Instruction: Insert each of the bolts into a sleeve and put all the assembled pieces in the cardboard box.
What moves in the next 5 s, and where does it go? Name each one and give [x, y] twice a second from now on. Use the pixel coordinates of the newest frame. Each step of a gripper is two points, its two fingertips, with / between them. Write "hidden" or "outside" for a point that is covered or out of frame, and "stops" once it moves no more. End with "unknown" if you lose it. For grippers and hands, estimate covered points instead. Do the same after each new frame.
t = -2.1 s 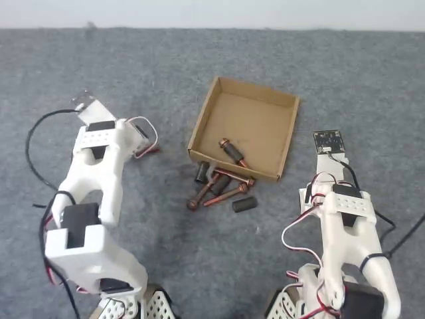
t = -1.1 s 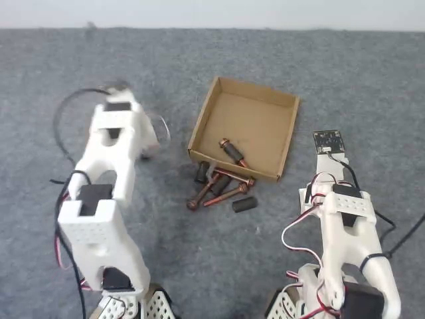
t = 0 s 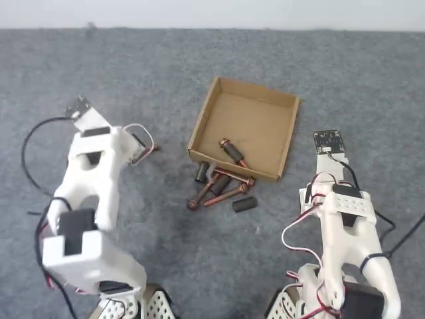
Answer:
copper bolt: [137, 150] [136, 146] [135, 146] [134, 148] [132, 150] [132, 150] [132, 150] [131, 160] [141, 171] [153, 171] [153, 169]
left gripper: [118, 161]/[134, 146] [117, 155]/[129, 141] [116, 154]/[127, 140] [114, 154]/[126, 141] [113, 155]/[125, 142] [114, 161]/[122, 142] [116, 159]/[122, 144] [120, 153]/[128, 148] [136, 157]/[145, 156] [148, 157]/[157, 157] [148, 156]/[157, 156]
right gripper: [312, 194]/[327, 193] [312, 194]/[327, 193] [311, 194]/[326, 193] [310, 194]/[325, 193] [309, 193]/[324, 193] [309, 193]/[324, 193] [309, 193]/[324, 193] [309, 193]/[324, 193] [309, 192]/[324, 191] [308, 179]/[323, 178] [300, 149]/[314, 149]

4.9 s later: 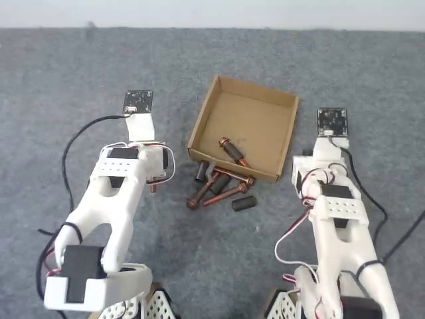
copper bolt: [153, 169] [153, 169] [153, 169] hidden hidden [187, 119] [201, 123] [204, 127] [205, 130] [211, 138] [214, 143]
black sleeve: hidden [276, 140] [247, 141] [244, 148] [242, 152] [236, 155] [223, 167] [215, 174] stops
left gripper: [148, 156]/[157, 156] [148, 156]/[157, 156] [148, 156]/[157, 156] [158, 139]/[167, 140] [169, 119]/[177, 120] [182, 105]/[191, 105] [196, 109]/[204, 109] [199, 114]/[208, 114] [201, 116]/[209, 116] [206, 125]/[215, 125] [209, 131]/[218, 131]
right gripper: [307, 152]/[322, 152] [268, 140]/[283, 138] [240, 140]/[254, 136] [237, 147]/[251, 143] [234, 150]/[249, 147] [228, 153]/[243, 149] [217, 165]/[231, 161] [210, 173]/[223, 168] stops

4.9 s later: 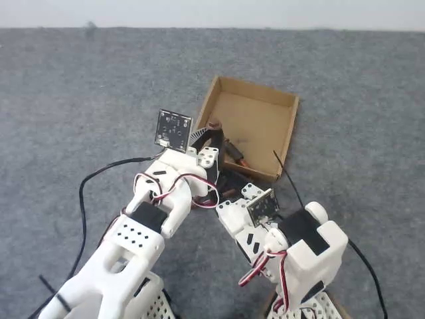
copper bolt: [214, 144] [213, 143] [215, 147] [216, 152] [216, 152] [216, 153] [214, 154] [209, 155] [210, 154] [220, 166] [226, 179]
black sleeve: [216, 176] [216, 176] [219, 174] [221, 173] [221, 173] [221, 173] [221, 173] [221, 173] [221, 173] [222, 173] [226, 178]
left gripper: [209, 131]/[218, 131] [209, 130]/[217, 130] [210, 135]/[218, 135] [211, 140]/[220, 140] [211, 140]/[220, 140] [210, 141]/[219, 142] [207, 145]/[223, 147] [202, 150]/[228, 153] [201, 146]/[230, 152] [212, 150]/[242, 160] [204, 146]/[237, 161]

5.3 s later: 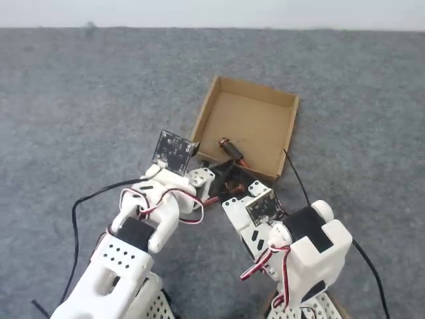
copper bolt: [230, 186] [232, 180] [236, 174] [245, 170] [255, 165] [271, 155] [285, 142] [274, 137] [258, 153] [251, 155] [251, 156]
black sleeve: [228, 181] [231, 177] [236, 172] [245, 168] [255, 163] [271, 152] [288, 140] hidden [257, 151] [249, 153] [249, 153]
left gripper: [199, 143]/[233, 161] [151, 148]/[171, 155] [113, 153]/[122, 151] [113, 159]/[122, 157] [114, 164]/[123, 163] stops
right gripper: [219, 172]/[232, 167] [223, 171]/[237, 165] [228, 169]/[243, 163] [238, 165]/[253, 160] [248, 161]/[263, 157] [265, 150]/[279, 148] [279, 137]/[294, 135] [269, 133]/[285, 130] [263, 139]/[285, 135] [272, 144]/[293, 138] [258, 184]/[273, 170]

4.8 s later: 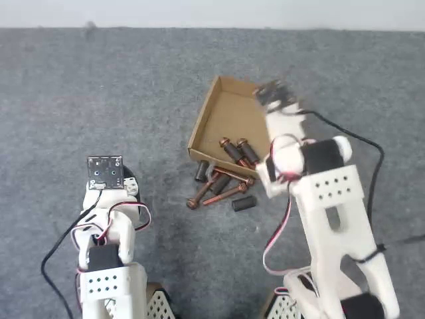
left gripper: [114, 166]/[123, 165] [114, 166]/[123, 165] [114, 166]/[123, 165] [116, 166]/[125, 165] [118, 166]/[127, 165] [119, 167]/[128, 166] [120, 167]/[128, 166] [120, 167]/[128, 166] [120, 167]/[128, 167] [125, 167]/[133, 166] [148, 160]/[158, 161]
right gripper: [269, 165]/[287, 154] [241, 211]/[252, 193] [243, 216]/[250, 196] [242, 217]/[247, 197] [240, 216]/[244, 196] [241, 213]/[243, 197] [240, 211]/[243, 197] [247, 201]/[256, 190] [295, 171]/[309, 167] [327, 177]/[341, 178] [325, 180]/[340, 181]

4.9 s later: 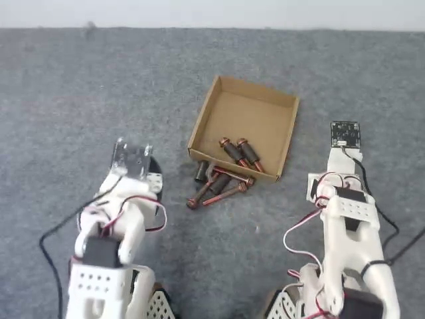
copper bolt: [226, 195] hidden hidden hidden [228, 198] hidden hidden hidden [124, 161] [121, 160] [119, 159]
left gripper: [142, 158]/[151, 158] [172, 168]/[183, 173] [201, 178]/[214, 188] [222, 185]/[234, 197] [230, 188]/[237, 194] [227, 182]/[234, 188] [220, 172]/[227, 178] [186, 159]/[194, 162] [118, 149]/[127, 146] [116, 148]/[125, 145] [114, 147]/[122, 143]
right gripper: [324, 181]/[339, 181] [331, 178]/[346, 180] [338, 175]/[352, 178] [343, 173]/[357, 177] [343, 173]/[357, 177] [343, 173]/[357, 177] [343, 173]/[357, 177] [338, 171]/[352, 175] [326, 168]/[340, 171] [286, 147]/[300, 147] [245, 125]/[260, 122]

